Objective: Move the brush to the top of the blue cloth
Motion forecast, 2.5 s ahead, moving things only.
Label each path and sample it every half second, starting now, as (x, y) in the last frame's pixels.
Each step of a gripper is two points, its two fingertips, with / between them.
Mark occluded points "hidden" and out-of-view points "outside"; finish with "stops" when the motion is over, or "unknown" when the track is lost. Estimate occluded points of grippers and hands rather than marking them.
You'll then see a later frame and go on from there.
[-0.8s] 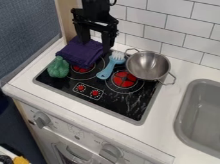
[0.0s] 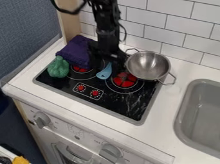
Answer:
light blue brush: (111, 65) (107, 59) (103, 53) (97, 45) (88, 36) (84, 35)
black robot gripper: (95, 69)/(115, 75) (94, 63)/(111, 69) (93, 57)/(106, 63) (90, 49)/(100, 55) (81, 38)/(90, 42) (77, 37)/(86, 42)

